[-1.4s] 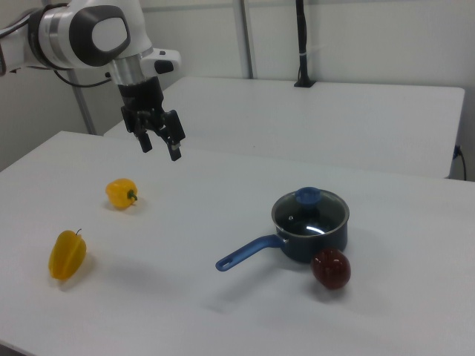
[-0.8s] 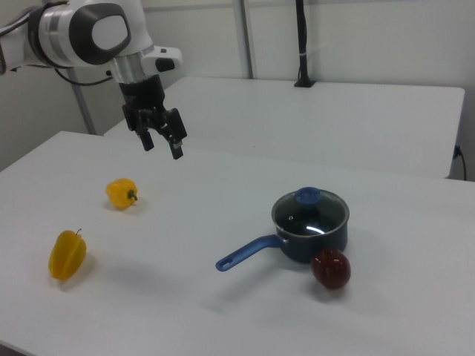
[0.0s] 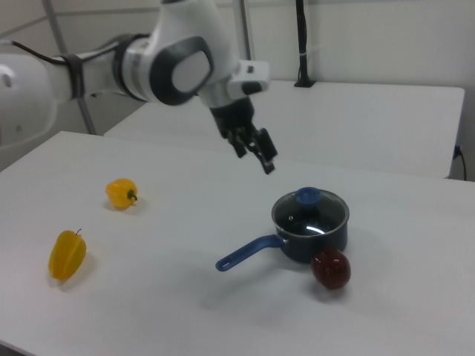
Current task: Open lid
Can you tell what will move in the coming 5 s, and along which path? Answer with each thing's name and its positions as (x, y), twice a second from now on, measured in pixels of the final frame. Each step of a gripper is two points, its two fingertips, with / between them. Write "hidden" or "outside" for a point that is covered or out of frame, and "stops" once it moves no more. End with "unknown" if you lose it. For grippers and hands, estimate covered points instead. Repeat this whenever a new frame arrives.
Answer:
glass lid with blue knob: (310, 211) (310, 211) (310, 211) (308, 210) (294, 208) (254, 203) (214, 197) (187, 197) (185, 207) (185, 211) (184, 211)
gripper: (269, 170)/(244, 156) (302, 189)/(277, 173) (319, 205)/(294, 188) (317, 207)/(297, 194) (314, 199)/(296, 189) (300, 176)/(284, 165) (227, 171)/(216, 161) (184, 197)/(173, 189) (186, 204)/(175, 195) (185, 206)/(174, 198) (184, 201)/(168, 190)

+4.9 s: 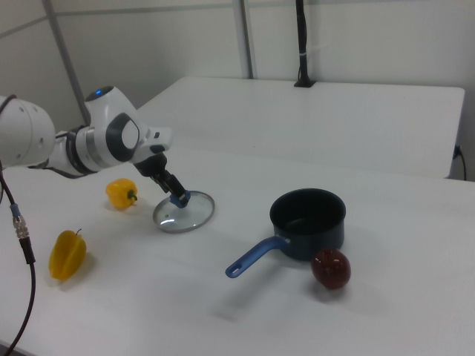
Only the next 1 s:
gripper: (184, 203)/(168, 192) (176, 180)/(154, 176) (171, 159)/(143, 151)

